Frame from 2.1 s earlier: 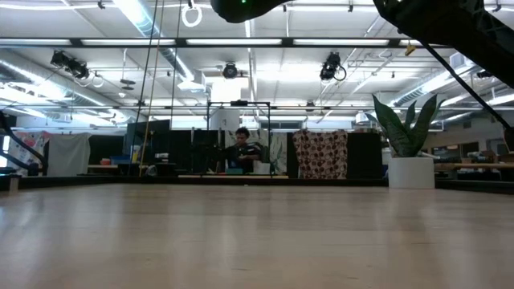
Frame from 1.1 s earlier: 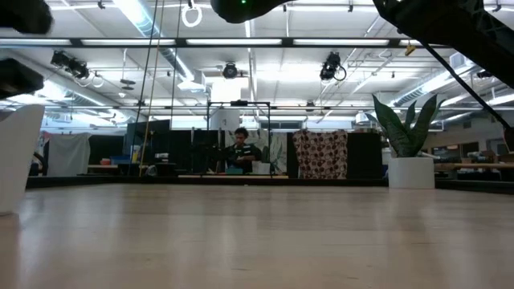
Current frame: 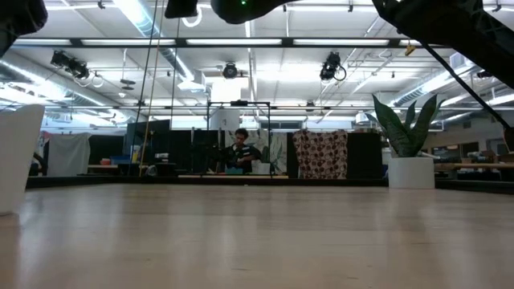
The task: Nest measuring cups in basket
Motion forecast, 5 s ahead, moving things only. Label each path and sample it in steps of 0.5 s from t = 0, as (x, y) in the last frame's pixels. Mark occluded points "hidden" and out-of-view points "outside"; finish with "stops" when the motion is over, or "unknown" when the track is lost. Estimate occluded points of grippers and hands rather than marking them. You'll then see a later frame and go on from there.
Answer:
white plastic basket: (16, 157) (16, 157) (16, 157) (13, 150) (9, 144) (6, 137) (16, 157) stops

